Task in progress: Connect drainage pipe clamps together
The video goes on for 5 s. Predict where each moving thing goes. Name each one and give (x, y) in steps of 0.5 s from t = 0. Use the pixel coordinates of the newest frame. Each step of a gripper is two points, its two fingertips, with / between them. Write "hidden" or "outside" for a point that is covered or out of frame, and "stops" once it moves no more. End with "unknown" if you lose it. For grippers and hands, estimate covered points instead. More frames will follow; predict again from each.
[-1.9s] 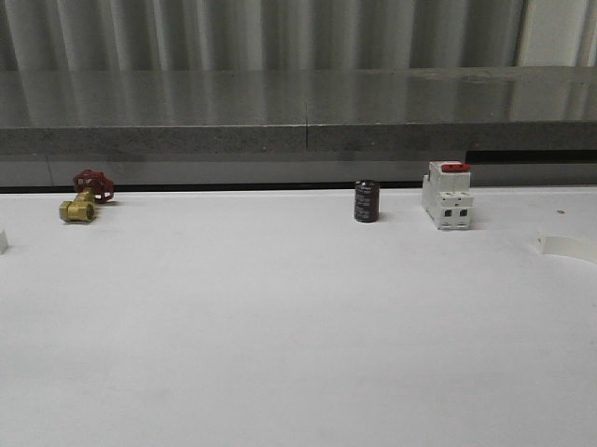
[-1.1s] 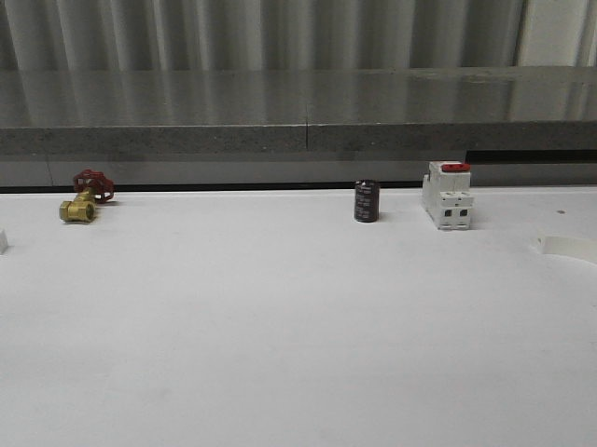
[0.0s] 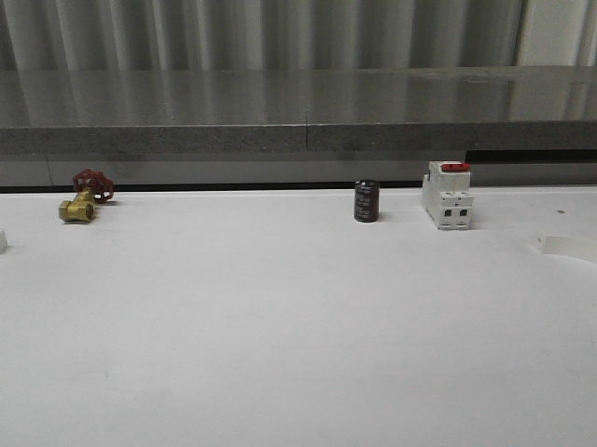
white half-ring pipe clamp: (3, 243) (3, 243) (3, 243) (3, 243) (4, 239) (35, 227) (141, 248) (160, 280) (160, 282) stops
left gripper: outside outside outside outside outside outside (91, 261)/(121, 258) (110, 291)/(140, 287) outside outside outside

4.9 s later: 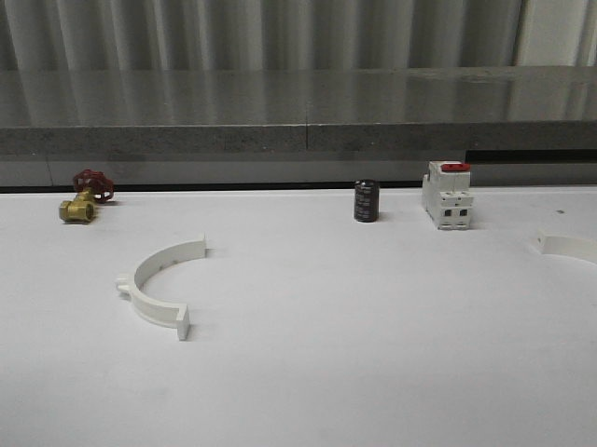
white half-ring pipe clamp: (580, 256) (580, 256) (580, 256) (580, 256) (580, 256) (580, 256) (580, 256) (581, 255) (550, 228) (447, 215) (335, 228)
right gripper: outside outside outside outside outside outside outside outside (559, 229)/(590, 232) (469, 227)/(500, 232) (354, 235)/(383, 243)

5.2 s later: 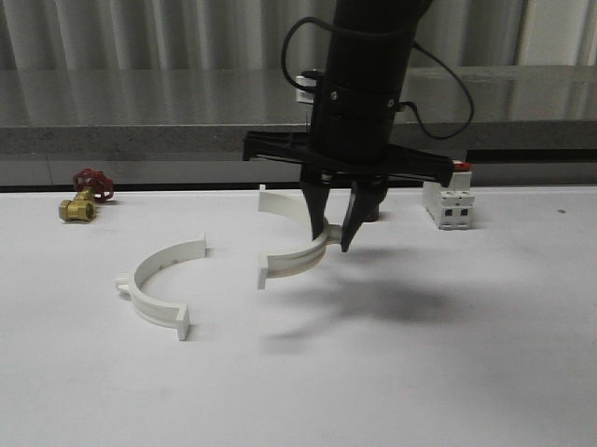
white half-ring pipe clamp: (298, 237) (266, 260) (242, 263) (233, 263) (232, 272) (231, 281) stops
right gripper: (317, 240)/(344, 250) (287, 264)/(314, 274) (263, 266)/(289, 277) (265, 249)/(292, 257) (281, 227)/(311, 230) (298, 205)/(329, 203) (434, 168)/(447, 166) outside outside outside outside

